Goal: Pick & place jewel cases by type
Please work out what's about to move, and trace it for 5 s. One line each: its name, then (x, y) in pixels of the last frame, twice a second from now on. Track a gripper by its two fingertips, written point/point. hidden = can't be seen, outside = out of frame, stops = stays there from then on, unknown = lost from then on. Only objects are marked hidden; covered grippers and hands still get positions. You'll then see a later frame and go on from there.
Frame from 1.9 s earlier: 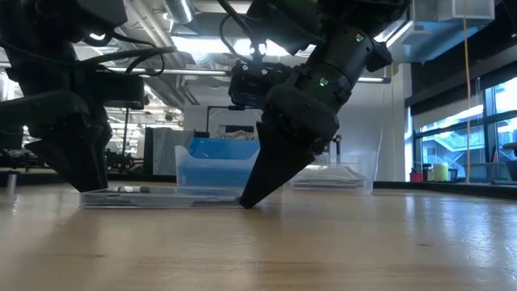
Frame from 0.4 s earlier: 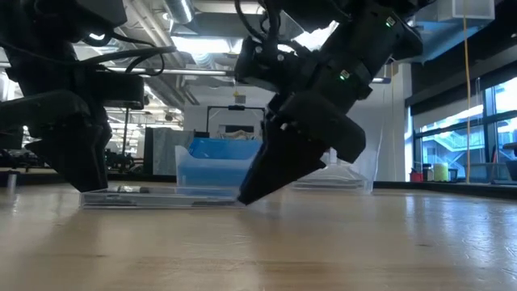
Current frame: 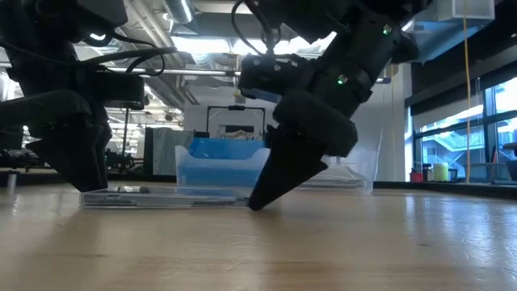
clear and black CD jewel case: (162, 197) (160, 197) (155, 197) (143, 193) (142, 193) (146, 196) (148, 199) (148, 199) (149, 199) (153, 199) (157, 199)
robot's left gripper: (101, 198)/(97, 202) (106, 197)/(101, 201) (103, 197)/(99, 201) (91, 199)/(84, 204) (93, 197)/(84, 203) (86, 200)/(73, 207) (70, 185)/(47, 194) (101, 159)/(77, 167) (125, 181)/(95, 185) (118, 200)/(85, 204) (127, 199)/(103, 202)
robot's right gripper: (257, 215)/(259, 207) (239, 212)/(242, 206) (234, 196)/(237, 191) (222, 181)/(227, 179) (230, 185)/(234, 182) (238, 192)/(240, 187) (242, 195)/(244, 190) (242, 196)/(245, 192) (244, 197)/(247, 193) (253, 204)/(257, 200) (245, 210)/(250, 206)

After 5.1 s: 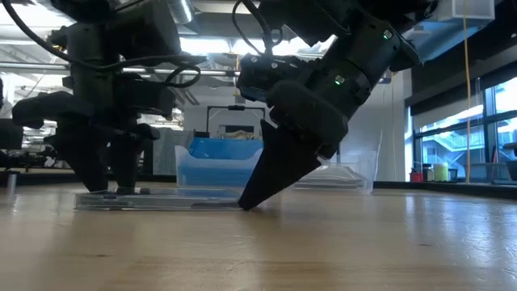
clear and black CD jewel case: (158, 199) (156, 198) (144, 191) (144, 158) (143, 145) (147, 148) (141, 139) (137, 136) (137, 136) (137, 136) (128, 131)
robot's right gripper: (244, 209)/(250, 206) (237, 204)/(242, 199) (226, 183)/(230, 179) (192, 138)/(198, 138) (186, 123)/(192, 114) (184, 145)/(191, 133) (187, 141)/(191, 125) (190, 125)/(196, 108) (186, 104)/(195, 88) (188, 104)/(196, 87) (180, 97)/(182, 74)

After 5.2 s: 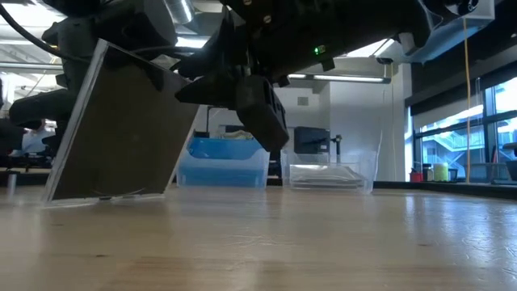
clear and black CD jewel case: (124, 129) (126, 129) (132, 133) (137, 137) (141, 136) (147, 132) (156, 128) (178, 119) (227, 119) (283, 122) (322, 96)
robot's left gripper: (127, 197)/(106, 201) (127, 197)/(106, 201) (127, 197)/(106, 201) (124, 197)/(103, 201) (122, 198)/(101, 202) (89, 186)/(70, 191) (105, 175)/(94, 182) (124, 170)/(116, 178) (138, 171)/(125, 166) (154, 170)/(143, 160) (211, 138)/(202, 124)
robot's right gripper: (179, 97)/(182, 74) (178, 95)/(181, 72) (180, 100)/(181, 75) (183, 114)/(181, 87) (187, 115)/(185, 103) (190, 121)/(189, 110) (196, 120)/(195, 111) (209, 114)/(208, 105) (246, 115)/(244, 109) (300, 116)/(298, 110) (347, 87)/(345, 81)

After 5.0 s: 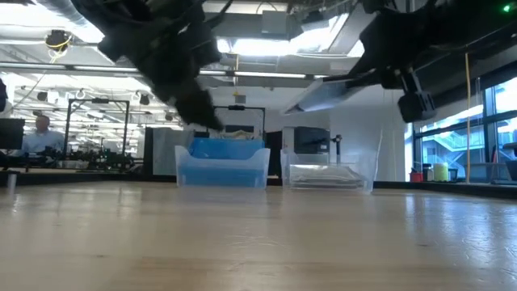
clear and black CD jewel case: (325, 94) (319, 65) (306, 42) (291, 21) (274, 9) (268, 7) (271, 11) (273, 11) (273, 8) (259, 1) (269, 0)
robot's left gripper: (217, 133)/(208, 118) (247, 102)/(254, 74) (256, 79)/(260, 47) (265, 44)/(263, 12) (262, 25)/(260, 6) (261, 18)/(260, 9) (261, 15)/(261, 12) (260, 11)/(260, 11) (261, 11)/(261, 11) outside outside
robot's right gripper: (348, 86)/(346, 80) (351, 59)/(349, 52) (342, 32)/(341, 25) (333, 18)/(331, 11) (318, 5)/outside (309, 9)/outside (309, 17)/outside (311, 5)/outside (332, 17)/outside (319, 61)/(324, 33) (324, 97)/(322, 91)

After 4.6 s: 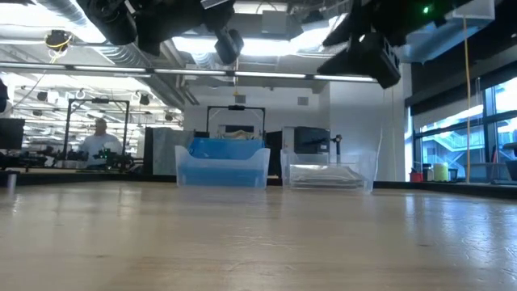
clear and black CD jewel case: (255, 0) (271, 0) (277, 12) (278, 10) (279, 10) (282, 11) (288, 18) (313, 47) (323, 75) (326, 110) (326, 147)
robot's left gripper: outside outside (271, 14)/(271, 14) (272, 12)/(272, 12) (272, 12)/(272, 12) (273, 13)/(272, 12) (273, 18)/(271, 11) (256, 58)/(252, 47) (240, 78)/(236, 67) (239, 73)/(233, 62) (239, 72)/(233, 60)
robot's right gripper: (319, 69)/(323, 42) (328, 85)/(325, 86) outside/(351, 16) outside/(336, 6) outside outside outside (352, 21)/(351, 23) (352, 60)/(352, 61) (351, 88)/(351, 90) (349, 129)/(349, 131)

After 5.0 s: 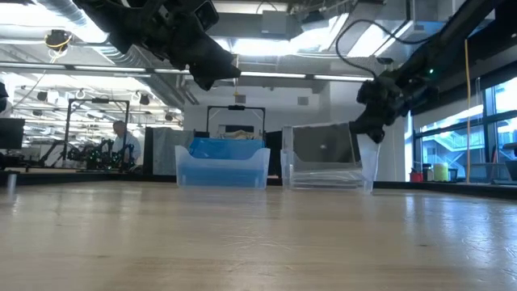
clear and black CD jewel case: (326, 147) (325, 162) (326, 166) (327, 169) stops
robot's left gripper: (239, 72)/(233, 60) (238, 73)/(232, 62) (234, 35)/(224, 20) (197, 28)/(189, 15) (163, 59)/(157, 48) (153, 58)/(146, 46) (153, 56)/(150, 45) (147, 47)/(142, 35) (147, 77)/(144, 66) stops
robot's right gripper: (349, 129)/(349, 131) (353, 148)/(354, 153) (344, 94)/(344, 101) (371, 22)/(365, 35) (381, 52)/(375, 63) (402, 71)/(398, 79) (404, 62)/(398, 72) (407, 63)/(400, 72) (402, 69)/(398, 77) (401, 62)/(396, 70) (401, 79)/(395, 86)

